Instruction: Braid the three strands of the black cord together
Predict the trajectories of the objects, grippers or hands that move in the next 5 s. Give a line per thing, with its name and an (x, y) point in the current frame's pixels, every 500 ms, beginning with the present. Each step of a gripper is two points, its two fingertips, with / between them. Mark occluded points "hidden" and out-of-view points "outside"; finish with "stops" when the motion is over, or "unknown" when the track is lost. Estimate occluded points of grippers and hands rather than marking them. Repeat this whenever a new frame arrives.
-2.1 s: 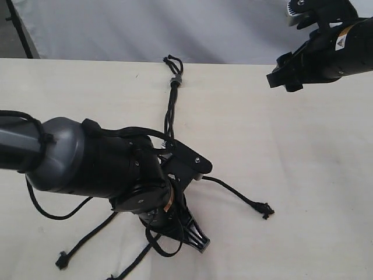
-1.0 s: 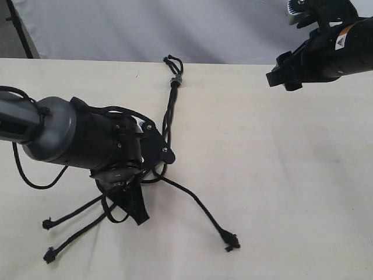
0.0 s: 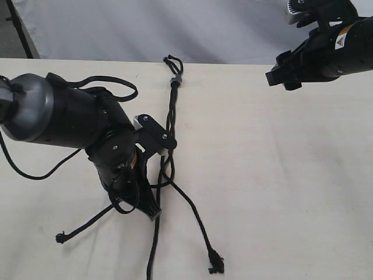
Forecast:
black three-strand cord: (161, 177) (160, 177) (160, 177) (160, 177) (159, 175) (157, 172) (155, 168) (156, 173) (152, 177) stops
robot's left gripper: (133, 196)/(134, 197) (129, 193)/(141, 206) (120, 128)/(135, 143) (53, 64)/(53, 64) (8, 40)/(8, 40) stops
robot's right gripper: (275, 76)/(310, 62) (274, 77)/(309, 64) (268, 78)/(303, 70) (173, 115)/(206, 93) (141, 207)/(171, 176) (136, 276)/(164, 240) (169, 186)/(170, 184) (191, 208)/(191, 207) (172, 210)/(173, 209) (181, 222)/(193, 203) (153, 165)/(188, 116)

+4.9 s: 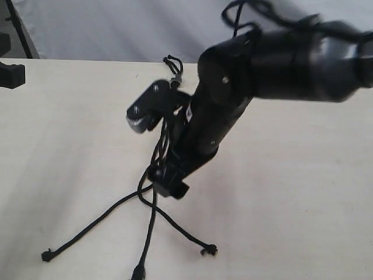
robot's left gripper: (8, 39)/(8, 39) (8, 36)/(8, 36) outside outside outside outside outside outside stops
robot's right gripper: (160, 194)/(191, 147) (144, 72)/(198, 15) (145, 67)/(200, 10) (145, 67)/(200, 10) (145, 67)/(200, 10) (145, 67)/(200, 10) (145, 67)/(200, 10) (145, 67)/(200, 10) (145, 67)/(200, 10) (144, 66)/(200, 9) (164, 86)/(223, 33)

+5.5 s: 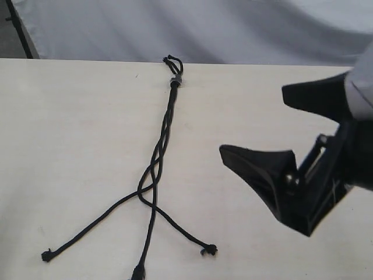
robot's right gripper: (224, 150)/(283, 94) (261, 224)/(312, 167) (281, 220)/(331, 169) (353, 157)/outside outside outside outside outside stops

